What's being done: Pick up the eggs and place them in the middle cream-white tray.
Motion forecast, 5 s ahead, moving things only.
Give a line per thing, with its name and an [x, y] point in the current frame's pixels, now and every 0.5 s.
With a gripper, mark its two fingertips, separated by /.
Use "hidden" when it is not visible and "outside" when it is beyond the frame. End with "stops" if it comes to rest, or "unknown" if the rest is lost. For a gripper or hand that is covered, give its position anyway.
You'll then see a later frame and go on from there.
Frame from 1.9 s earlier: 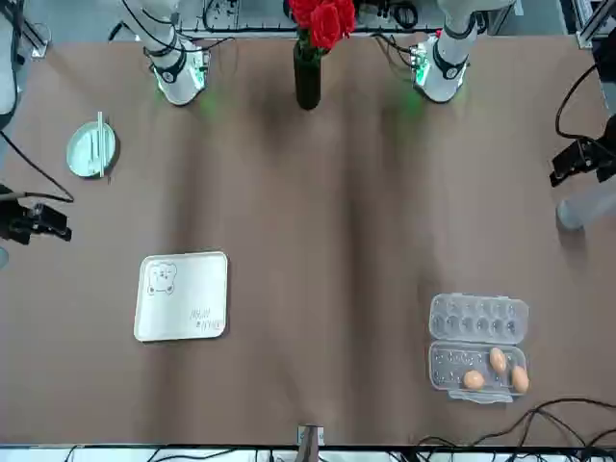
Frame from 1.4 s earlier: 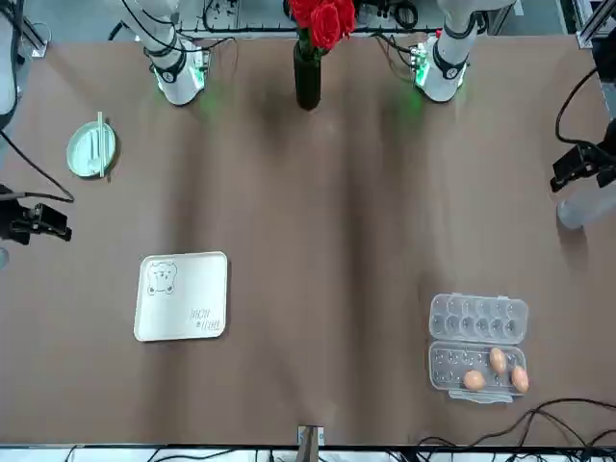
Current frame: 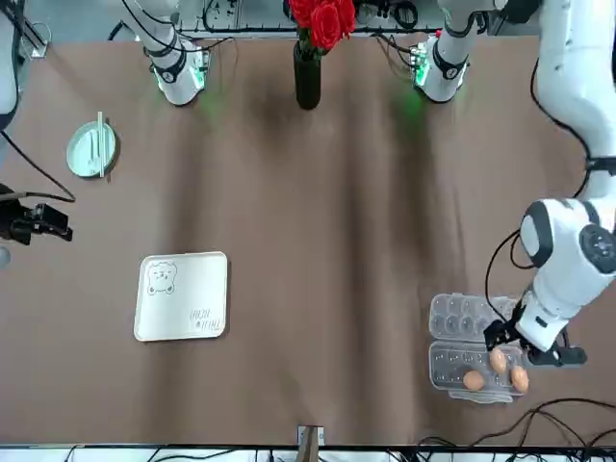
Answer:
brown egg: [474, 379] [474, 379] [474, 379] [474, 378] [476, 379] [477, 379] [429, 358] [355, 314] [306, 277] stops
right gripper: [519, 355]/[559, 355] [490, 370]/[527, 370] [469, 373]/[502, 373] [464, 373]/[495, 374] [467, 376]/[490, 377] [467, 376]/[489, 379] [419, 357]/[440, 357] [345, 315]/[365, 311] [296, 279]/[315, 272] [292, 274]/[310, 268] [292, 277]/[312, 268]

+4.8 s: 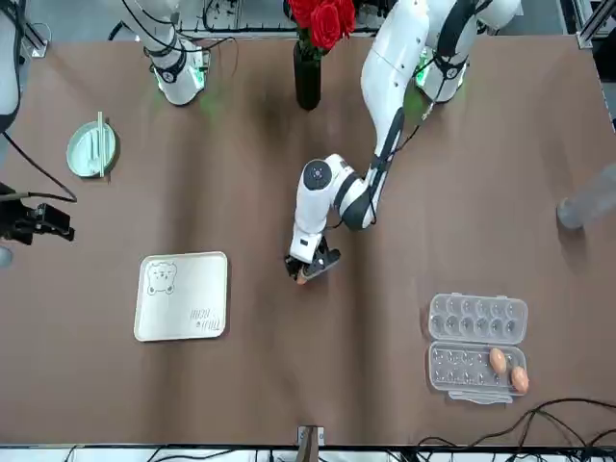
brown egg: [302, 275] hidden hidden [299, 255] [297, 267] [297, 269] [297, 269] [297, 269] [297, 269] [297, 270] hidden
brown egg: [498, 360] [498, 360] [498, 360] [498, 360] [498, 360] [498, 360] [498, 360] [498, 361] [499, 362] [507, 366] [510, 367]
left gripper: outside outside outside [50, 269]/[94, 254] [173, 266]/[208, 241] [221, 244]/[250, 216] [269, 252]/[292, 218] [281, 268]/[300, 238] [291, 281]/[306, 256] [294, 280]/[304, 262] [294, 281]/[304, 263]
right gripper: [294, 276]/[311, 269] [290, 278]/[314, 267] [305, 286]/[333, 273] [331, 297]/[365, 285] [417, 331]/[456, 323] [497, 356]/[537, 353] [495, 366]/[531, 364] [491, 364]/[522, 364] [489, 363]/[514, 364] [497, 365]/[518, 366] [500, 366]/[521, 366]

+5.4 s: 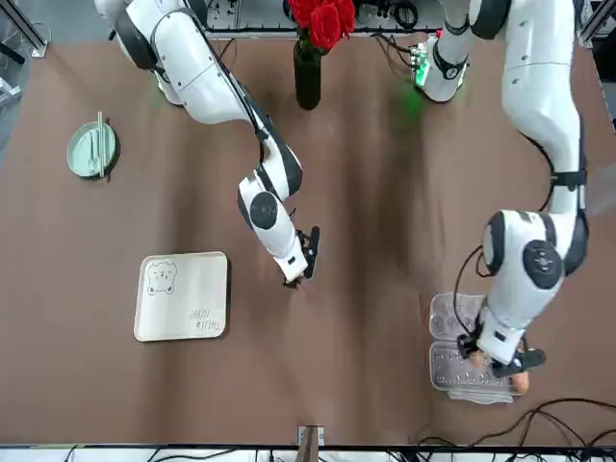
brown egg: [476, 357] [456, 349] [444, 345] [445, 345] [444, 344] [441, 344] [430, 340] [386, 324] [347, 307] [316, 289] [304, 279]
left gripper: [294, 279]/[304, 262] [296, 277]/[307, 259] [296, 276]/[307, 259] [295, 277]/[305, 259] [287, 278]/[297, 260] [266, 281]/[275, 263] [239, 286]/[247, 268] [190, 295]/[199, 277] [149, 300]/[160, 283] [121, 300]/[132, 284] [122, 307]/[134, 291]
right gripper: [466, 357]/[487, 355] [446, 350]/[467, 347] [434, 346]/[455, 342] [434, 346]/[455, 342] [433, 345]/[454, 342] [431, 345]/[452, 341] [420, 341]/[441, 337] [376, 325]/[396, 320] [337, 308]/[357, 302] [307, 291]/[326, 285] [296, 282]/[313, 274]

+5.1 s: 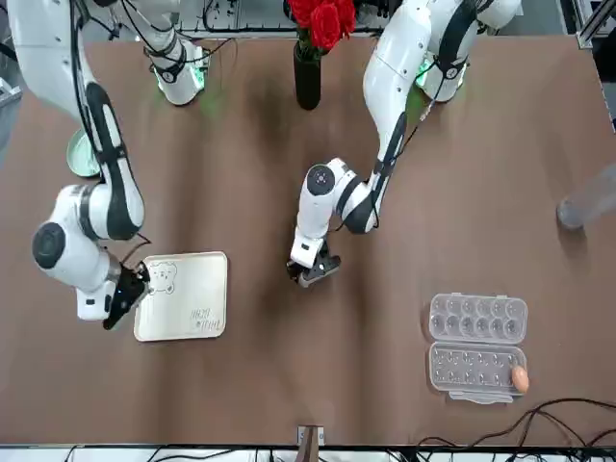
left gripper: [124, 309]/[136, 293] [132, 314]/[143, 298] [134, 314]/[146, 299] [135, 313]/[147, 298] [136, 313]/[148, 297] [136, 313]/[148, 297] [136, 313]/[148, 297] [135, 315]/[151, 295] [133, 320]/[153, 293] [130, 322]/[152, 294] [148, 323]/[172, 295]
right gripper: [295, 280]/[312, 272] [293, 281]/[311, 273] [292, 283]/[315, 274] [338, 305]/[369, 296] [404, 332]/[441, 325] [500, 359]/[540, 357] [512, 370]/[550, 368] [510, 373]/[544, 373] [510, 375]/[539, 375] [511, 375]/[531, 375] [509, 375]/[530, 375]

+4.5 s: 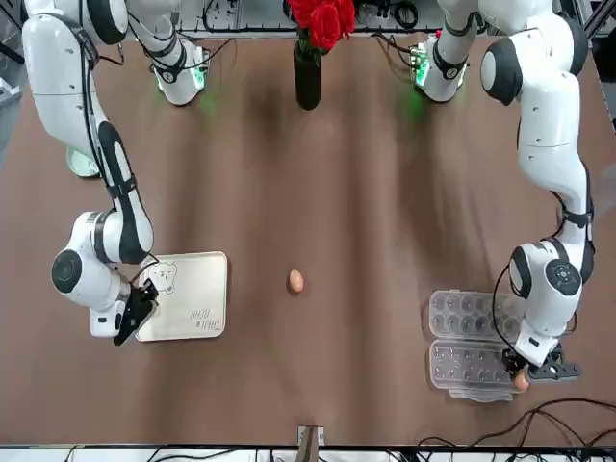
brown egg: [521, 377] [519, 377] [518, 376] [464, 361] [433, 347] [423, 342] stops
left gripper: [130, 322]/[152, 294] [148, 323]/[172, 295] [166, 323]/[191, 296] [219, 306]/[246, 283] [253, 296]/[281, 275] [269, 295]/[296, 276] [277, 294]/[304, 275] [280, 294]/[306, 275] [283, 293]/[305, 277] stops
right gripper: [511, 375]/[531, 375] [509, 375]/[530, 375] [508, 374]/[530, 375] [454, 360]/[475, 358] [423, 347]/[443, 344] [413, 342]/[433, 338] stops

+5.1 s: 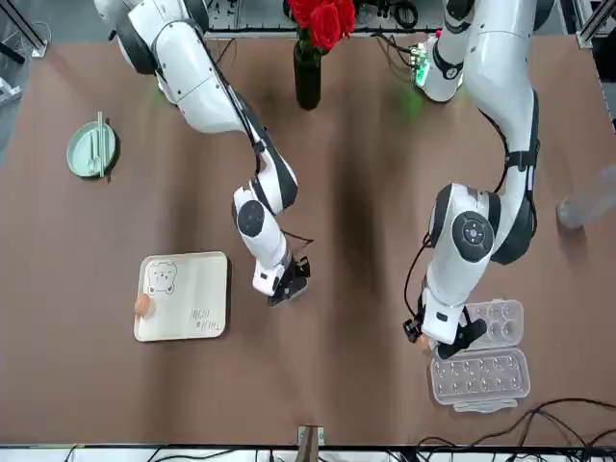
brown egg: [423, 342] [423, 342] [423, 342] [423, 342] [423, 342] [402, 333] [349, 311] [316, 296] [306, 287] stops
left gripper: [283, 294]/[301, 280] [283, 294]/[301, 280] [283, 294]/[300, 281] [276, 297]/[294, 285] [260, 304]/[279, 293] [221, 316]/[241, 306] [166, 328]/[185, 316] [148, 328]/[167, 316] [154, 321]/[172, 309] [157, 319]/[175, 306] [158, 318]/[176, 306]
right gripper: [413, 342]/[433, 338] [413, 342]/[433, 338] [413, 342]/[433, 338] [413, 342]/[433, 338] [413, 342]/[433, 338] [392, 333]/[412, 329] [340, 311]/[360, 306] [308, 297]/[326, 290] [298, 288]/[315, 281] [297, 287]/[318, 279] [298, 288]/[322, 278]

